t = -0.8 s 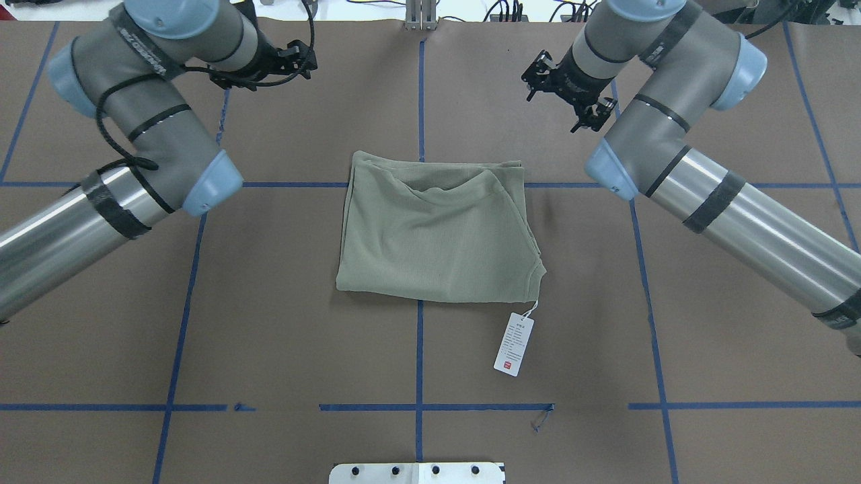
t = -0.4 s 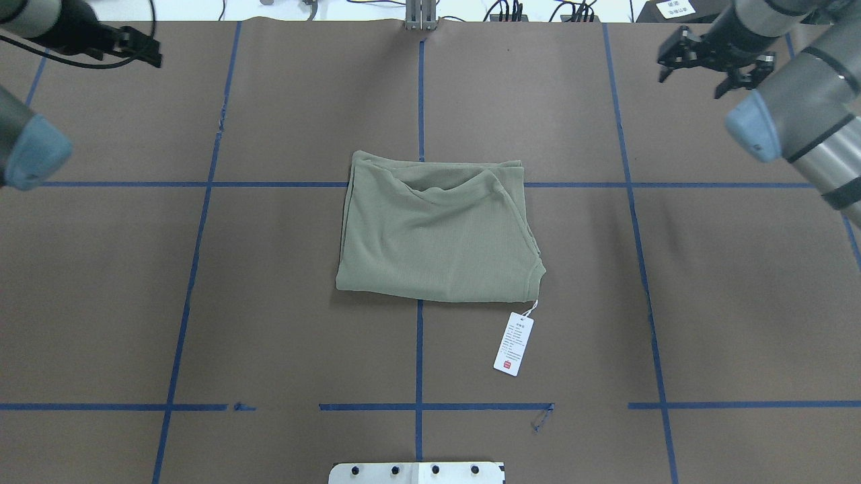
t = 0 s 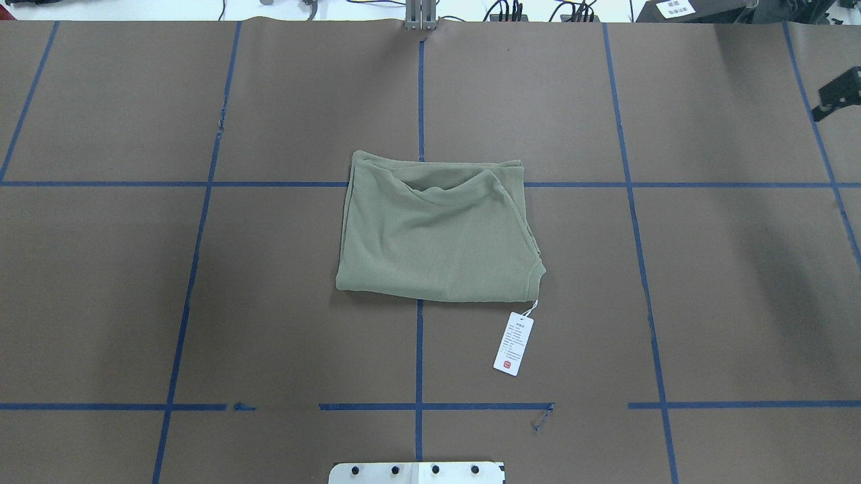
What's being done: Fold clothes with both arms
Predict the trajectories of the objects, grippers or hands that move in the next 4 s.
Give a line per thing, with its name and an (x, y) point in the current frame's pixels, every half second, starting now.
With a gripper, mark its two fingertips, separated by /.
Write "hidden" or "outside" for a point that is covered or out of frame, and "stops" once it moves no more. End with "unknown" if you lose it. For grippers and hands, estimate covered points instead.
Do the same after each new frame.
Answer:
robot's right gripper: (812, 116)/outside outside outside outside outside outside outside outside outside

